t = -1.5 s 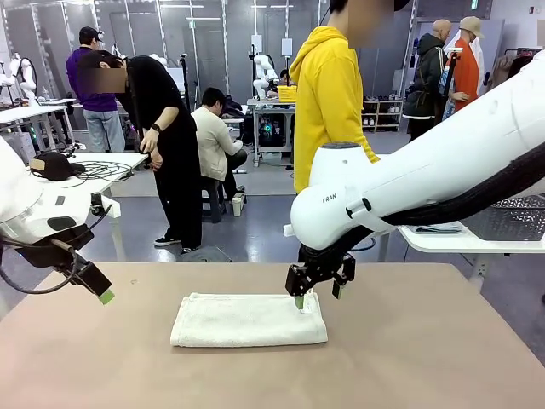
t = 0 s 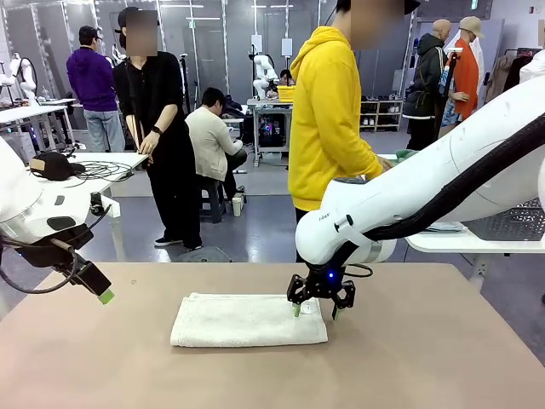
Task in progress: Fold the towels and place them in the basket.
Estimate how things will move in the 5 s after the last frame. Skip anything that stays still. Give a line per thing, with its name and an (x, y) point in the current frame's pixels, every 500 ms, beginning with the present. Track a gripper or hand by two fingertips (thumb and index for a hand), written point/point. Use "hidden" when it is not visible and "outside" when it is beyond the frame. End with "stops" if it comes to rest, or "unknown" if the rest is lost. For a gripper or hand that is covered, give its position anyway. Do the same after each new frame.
white towel: (250, 320) (250, 320) (250, 320) (254, 320) (265, 318) (279, 311) (264, 313) (260, 316) stops
hand on the left: (393, 164)/(398, 169) outside outside outside outside outside (372, 224)/(366, 229) (365, 239)/(358, 243) (361, 246)/(353, 251) (352, 240)/(343, 244) outside
robot's right gripper: (333, 319)/(298, 314) (316, 322)/(309, 321) (312, 320)/(307, 320) (310, 318)/(308, 318) (327, 301)/(325, 301) (325, 271)/(323, 271) (278, 274)/(275, 274) (252, 289)/(250, 289) (255, 299)/(234, 300) (254, 294)/(227, 292) (260, 292)/(225, 288)

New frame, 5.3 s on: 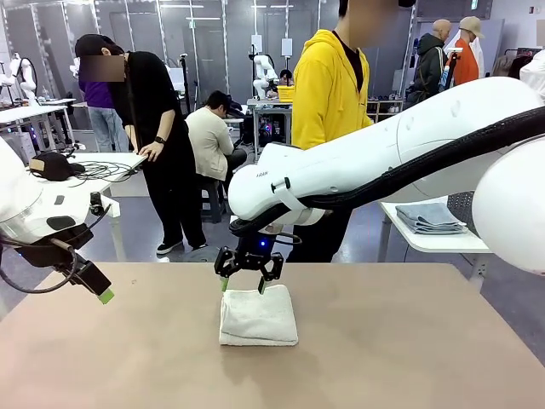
white towel: (258, 317) (258, 317) (258, 317) (258, 317) (258, 317) (258, 317) (257, 317) (256, 317) (250, 317) stops
green towel with loop: hidden (409, 128) (387, 143) (350, 169) (314, 195) (309, 200) (312, 200) (314, 199) (314, 200) (309, 201) (304, 208)
hand on the left: outside outside outside outside (310, 181)/(307, 189) (311, 180)/(308, 189) (311, 180)/(309, 188) (312, 179)/(310, 188) (307, 182)/(305, 192) (301, 185)/(298, 195) (296, 188)/(292, 196)
hand on the right: outside (409, 102)/(414, 107) (389, 115)/(394, 121) (357, 137)/(361, 145) (325, 159)/(328, 169) (319, 167)/(323, 177) (320, 172)/(324, 182) (320, 177)/(325, 187) (320, 179)/(325, 188) (316, 180)/(321, 191) (322, 189)/(325, 197)
robot's right gripper: (259, 292)/(224, 288) (259, 292)/(224, 288) (266, 283)/(230, 278) (307, 303)/(275, 286) (308, 318)/(281, 296) (301, 321)/(276, 299) (294, 320)/(270, 297) (278, 318)/(265, 306) (270, 314)/(268, 312) stops

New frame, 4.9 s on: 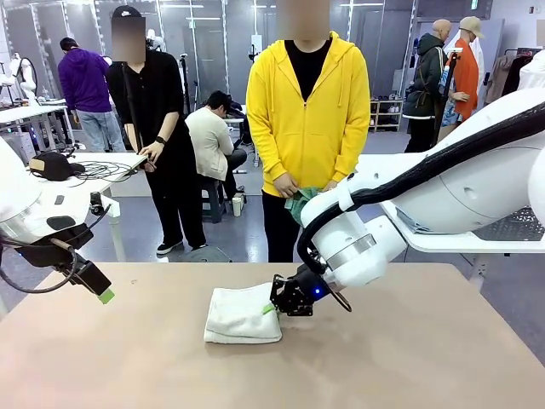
white towel: (244, 314) (262, 311) (302, 310) (370, 315) (419, 320) (434, 323) stops
green towel with loop: (304, 208) (304, 210) (303, 212) (297, 213) (289, 214) (284, 216) (286, 224) (291, 236) (295, 243) (301, 246) (297, 249)
hand on the left: (297, 187)/(293, 196) (293, 189)/(290, 198) (290, 190)/(286, 199) (283, 192)/(281, 201) (274, 194)/(271, 204) (267, 197)/(264, 206) (267, 200)/(264, 209) (269, 204)/(266, 212) (272, 209)/(269, 218) (275, 213)/(272, 222) (267, 214)/(263, 223)
hand on the right: (322, 189)/(325, 196) (321, 191)/(324, 199) (320, 192)/(322, 201) (315, 193)/(318, 203) (305, 194)/(309, 204) (299, 194)/(303, 204) (300, 196)/(302, 207) (306, 200)/(304, 213) (314, 209)/(310, 219) (324, 215)/(321, 225) (330, 215)/(330, 225)
robot's right gripper: (267, 314)/(265, 312) (268, 310)/(266, 309) (321, 301)/(320, 299) (394, 309)/(392, 308) (455, 322)/(452, 320) (471, 322)/(452, 312) (488, 309)/(461, 298) (492, 284)/(455, 274) stops

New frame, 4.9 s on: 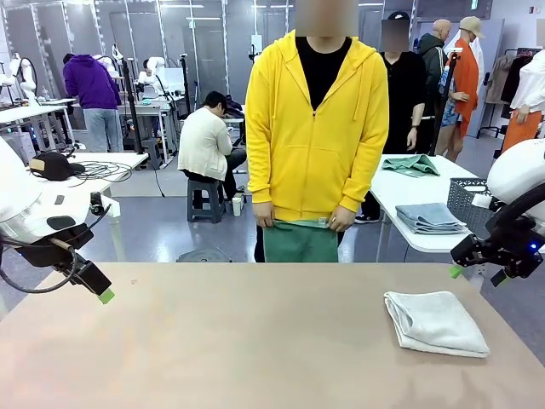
green towel with loop: (301, 249) (284, 249) (267, 249) (250, 249) (243, 315) (241, 340) stops
hand on the left: (273, 218)/(270, 227) (240, 198)/(235, 208) (207, 178)/(200, 189) (174, 158)/(165, 170) (188, 242)/(181, 255) (200, 262)/(192, 275) (232, 256)/(227, 267) (204, 267)/(198, 274) (259, 261)/(253, 271) outside outside
hand on the right: (330, 219)/(330, 228) (328, 199)/(330, 210) (326, 180)/(330, 191) (324, 160)/(330, 172) (312, 253)/(320, 256) (314, 261)/(325, 266) (326, 217)/(331, 224) (315, 214)/(318, 222) (312, 197)/(313, 203) (359, 163)/(366, 164) outside
robot's left gripper: (108, 298)/(81, 280) (102, 285)/(75, 269) (63, 245)/(37, 232) (37, 243)/(15, 229) (37, 244)/(15, 230) (37, 244)/(15, 230) (37, 244)/(15, 230) (37, 244)/(15, 230) (66, 282)/(64, 249) (87, 335)/(101, 290) (104, 359)/(119, 313)
robot's right gripper: (491, 285)/(453, 275) (490, 266)/(452, 260) (468, 201)/(435, 209) (457, 214)/(437, 231) (457, 216)/(437, 233) (457, 216)/(436, 233) (457, 216)/(436, 233) (457, 216)/(436, 233) (403, 246)/(400, 282) (360, 309)/(367, 362) (348, 338)/(350, 390)

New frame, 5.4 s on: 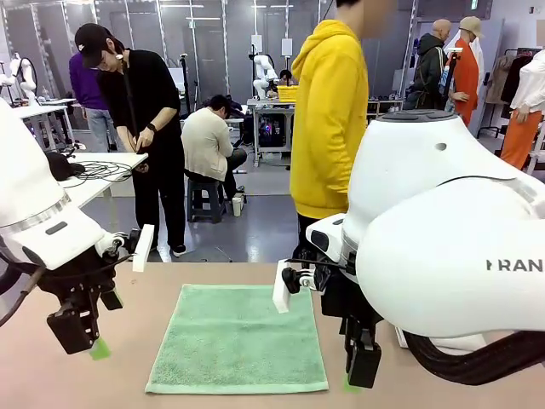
green towel: hidden hidden hidden (416, 148) (425, 162) (407, 185) (397, 185) (405, 183) (396, 167) (397, 179) (402, 181)
hand on the left: outside outside outside (441, 130)/(439, 139) (428, 147)/(427, 156) (416, 181)/(414, 190) (433, 186)/(428, 195) (413, 189)/(413, 197) (369, 209)/(364, 216) (364, 211)/(358, 220) (401, 183)/(395, 192)
hand on the right: outside outside (384, 141)/(385, 148) (425, 95)/(428, 90) outside outside outside (385, 161)/(388, 165) (395, 144)/(404, 145) (402, 172)/(411, 171) (399, 175)/(406, 176)
robot's left gripper: (103, 355)/(118, 309) (113, 362)/(130, 316) (131, 388)/(148, 344) (144, 402)/(157, 359) (152, 407)/(163, 364) outside/(164, 368) outside/(163, 371) outside/(163, 373) (155, 404)/(157, 399) (157, 397)/(158, 393) (158, 394)/(158, 393)
robot's right gripper: (347, 338)/(349, 390) (336, 343)/(339, 395) (320, 357)/(322, 406) (321, 378)/outside (320, 382)/outside (323, 382)/outside (317, 373)/outside (316, 372)/outside (317, 373)/outside (314, 379)/(314, 403) (314, 387)/(314, 391)

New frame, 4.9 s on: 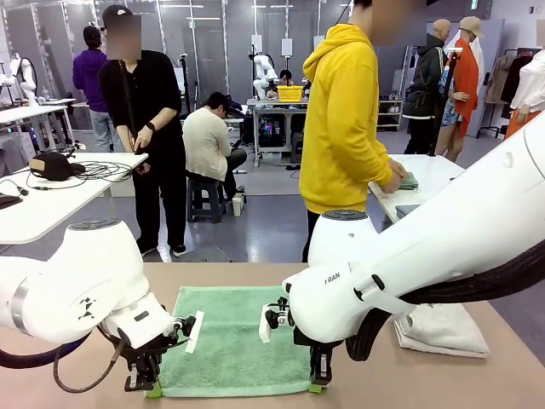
green towel with loop: (238, 342) (239, 339) (239, 336) (239, 334) (240, 333) (243, 325) (243, 324) (242, 316) stops
green towel: (401, 181) (405, 183) (409, 186) (415, 190) (430, 201) hidden (431, 211) (431, 210) (433, 210) (433, 207) hidden
hand on the left: (400, 182)/(394, 192) (406, 183)/(400, 192) (411, 184)/(406, 192) (416, 185)/(411, 193) outside outside (364, 241)/(357, 250) (370, 233)/(359, 239) (420, 233)/(428, 235) (421, 230)/(430, 231) outside
robot's left gripper: (158, 395)/(158, 393) (158, 394)/(158, 393) (159, 375)/(160, 374) (158, 360)/(158, 358) (158, 362)/(159, 360) (168, 318)/(168, 317) (179, 303)/(179, 302) (177, 286)/(178, 285) (183, 294)/(184, 293) (186, 292)/(187, 291) (183, 297)/(189, 279)
robot's right gripper: (314, 386)/(314, 393) (314, 388)/(314, 389) (313, 369)/(313, 371) (315, 364)/(315, 366) (315, 364)/(315, 366) (314, 330)/(314, 331) (308, 305)/(308, 306) (307, 296)/(307, 297) (307, 296)/(307, 297) (306, 300)/(306, 302) (303, 282)/(301, 303)

